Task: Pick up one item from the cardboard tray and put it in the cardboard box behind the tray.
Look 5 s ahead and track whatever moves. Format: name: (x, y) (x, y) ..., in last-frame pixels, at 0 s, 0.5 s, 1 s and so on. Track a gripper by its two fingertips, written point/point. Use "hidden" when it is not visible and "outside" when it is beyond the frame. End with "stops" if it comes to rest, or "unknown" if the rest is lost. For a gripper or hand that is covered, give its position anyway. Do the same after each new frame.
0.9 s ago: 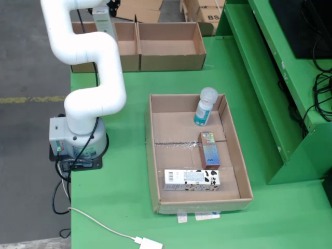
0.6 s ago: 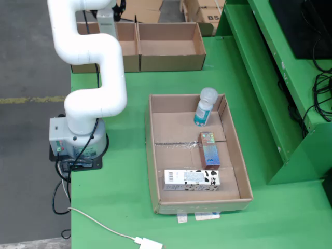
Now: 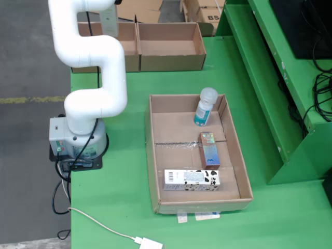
tall white carton: (109, 20) (109, 31) (109, 42) (109, 44) (109, 44) (112, 44) (116, 41) (120, 37) (122, 35) stops
black two-finger gripper: (98, 2)/(119, 3) (98, 17)/(118, 18) (98, 33)/(119, 34) (99, 35)/(119, 36) (99, 35)/(119, 36) (97, 34)/(123, 35) (90, 31)/(129, 32) stops

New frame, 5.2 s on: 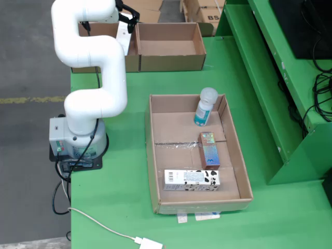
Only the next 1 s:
black two-finger gripper: (89, 30)/(130, 32) (90, 27)/(132, 29) (101, 24)/(144, 26)

